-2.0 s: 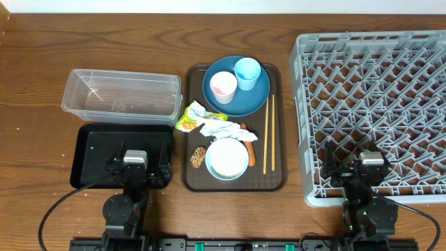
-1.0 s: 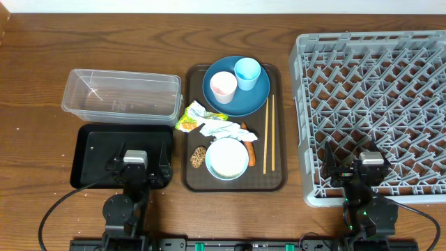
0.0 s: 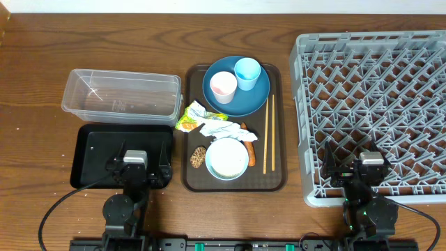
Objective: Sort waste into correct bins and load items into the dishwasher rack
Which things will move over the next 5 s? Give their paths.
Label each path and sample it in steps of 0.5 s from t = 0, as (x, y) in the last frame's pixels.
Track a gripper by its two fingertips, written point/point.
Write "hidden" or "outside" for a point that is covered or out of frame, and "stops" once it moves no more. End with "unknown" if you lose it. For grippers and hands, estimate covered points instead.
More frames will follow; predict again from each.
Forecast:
left gripper: (123, 143)/(164, 142) (124, 143)/(164, 142) (124, 143)/(164, 142) (123, 142)/(164, 141) (118, 133)/(162, 132) (116, 113)/(161, 113) (119, 113)/(162, 116) (123, 111)/(165, 115) (127, 110)/(167, 113) (130, 112)/(170, 117) (148, 111)/(188, 120)

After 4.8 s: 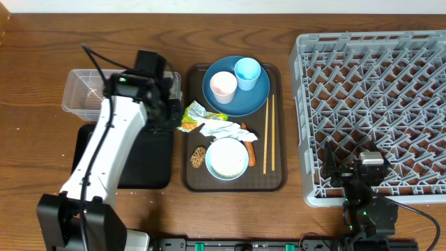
yellow-green snack wrapper: (198, 117) (198, 117) (198, 117) (198, 117) (199, 118) (200, 118) (200, 118) (200, 119) (201, 117) (203, 111) (181, 96)
left gripper: (134, 112)/(174, 119) (170, 110)/(209, 122) (170, 109)/(208, 120) (180, 111)/(213, 122) (185, 113)/(214, 123) (188, 114)/(210, 122) (191, 116)/(206, 122) (196, 119)/(201, 121) (195, 115)/(200, 117) (193, 108)/(198, 110) (167, 95)/(171, 97)

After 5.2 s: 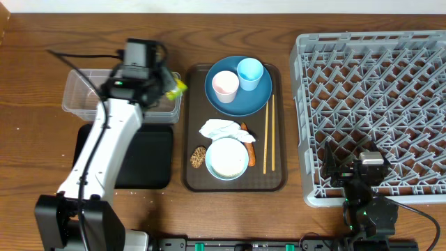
yellow-green snack wrapper: (166, 87) (128, 86) (133, 101) (133, 105) stops
left gripper: (150, 89)/(155, 90) (114, 89)/(119, 89) (106, 95)/(127, 91) (102, 100)/(134, 92) (131, 110)/(167, 108) (181, 123)/(215, 133) (214, 131)/(243, 148) (228, 132)/(255, 151) (232, 132)/(257, 149) (233, 131)/(255, 146) (235, 131)/(252, 143)

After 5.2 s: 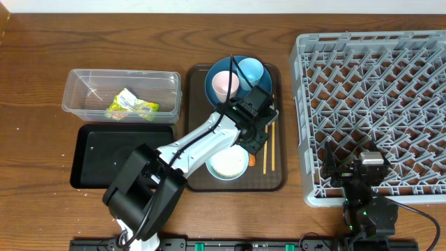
crumpled white napkin: hidden hidden hidden hidden hidden hidden (157, 91) (154, 96) (152, 100) (156, 100) (157, 100)
left gripper: (236, 131)/(251, 142) (236, 131)/(252, 142) (239, 133)/(248, 139) (241, 130)/(245, 133) (223, 114)/(227, 117) (179, 92)/(183, 94) (152, 81)/(157, 82) (147, 87)/(154, 88) (143, 93)/(152, 94) (139, 96)/(160, 96) (130, 95)/(159, 94)

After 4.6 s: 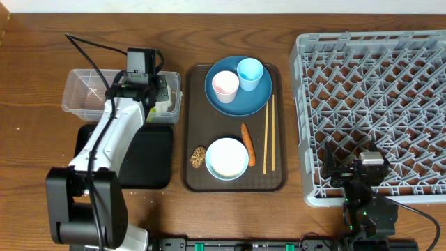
left gripper: (139, 96)/(162, 97) (128, 95)/(159, 93) (147, 115)/(180, 118) (191, 139)/(221, 151) (219, 152)/(244, 167) (231, 162)/(254, 176) (231, 160)/(251, 173) (231, 160)/(245, 169) (232, 160)/(243, 167) (234, 160)/(240, 164) (234, 158)/(238, 161)

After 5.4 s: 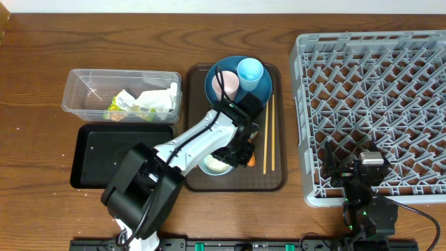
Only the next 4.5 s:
light blue bowl: (217, 154) (215, 149) (213, 146) (180, 135) (140, 131) (129, 138) (120, 144) (115, 143) (115, 141) (115, 138)
white rice: (217, 155) (215, 150) (213, 147) (180, 136) (140, 134) (125, 144) (117, 162) (111, 172) stops
left gripper: (232, 155)/(236, 158) (230, 149)/(234, 151) (229, 146)/(233, 149) (198, 133)/(202, 135) (154, 123)/(158, 124) (135, 127)/(138, 129) (119, 136)/(122, 138) (111, 136)/(115, 138) (111, 134)/(115, 136) (112, 132)/(116, 134)

